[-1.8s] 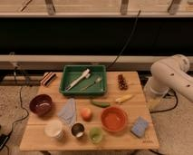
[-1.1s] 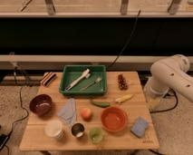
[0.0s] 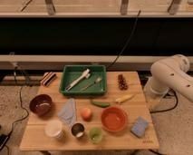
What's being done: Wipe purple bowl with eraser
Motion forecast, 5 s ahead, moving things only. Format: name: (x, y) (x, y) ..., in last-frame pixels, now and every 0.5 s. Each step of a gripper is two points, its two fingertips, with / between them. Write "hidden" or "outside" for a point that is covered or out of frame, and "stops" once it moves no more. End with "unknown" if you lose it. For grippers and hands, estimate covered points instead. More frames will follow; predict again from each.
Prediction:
robot's right gripper: (148, 111)/(143, 93) (148, 111)/(143, 93) (147, 109)/(142, 92) (128, 98)/(123, 82) (106, 91)/(101, 75) (86, 85)/(82, 70) (73, 83)/(68, 68) (65, 85)/(59, 71) (64, 86)/(58, 71) (69, 85)/(62, 71) (66, 81)/(60, 69)

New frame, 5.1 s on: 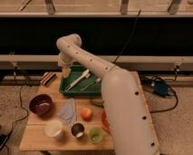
robot's right gripper: (66, 81)/(59, 68) (62, 79)/(55, 67) (60, 79)/(53, 68) (57, 78)/(50, 67) (54, 78)/(46, 68) (54, 78)/(46, 68) (54, 81)/(46, 71) (54, 81)/(46, 71) (54, 82)/(44, 73) stops

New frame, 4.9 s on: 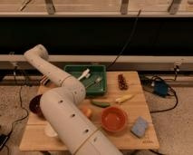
robot's right gripper: (54, 82)/(44, 74) (54, 82)/(44, 74) (54, 82)/(44, 74) (54, 82)/(44, 74) (54, 82)/(44, 74) (54, 82)/(44, 74) (54, 82)/(44, 74) (53, 81)/(43, 74) (53, 83)/(43, 76) (53, 85)/(43, 78) (54, 85)/(43, 78)

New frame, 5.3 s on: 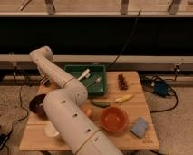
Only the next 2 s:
robot's right gripper: (54, 85)/(43, 78) (54, 85)/(43, 78) (54, 85)/(43, 78) (53, 84)/(42, 78) (50, 82)/(39, 75)

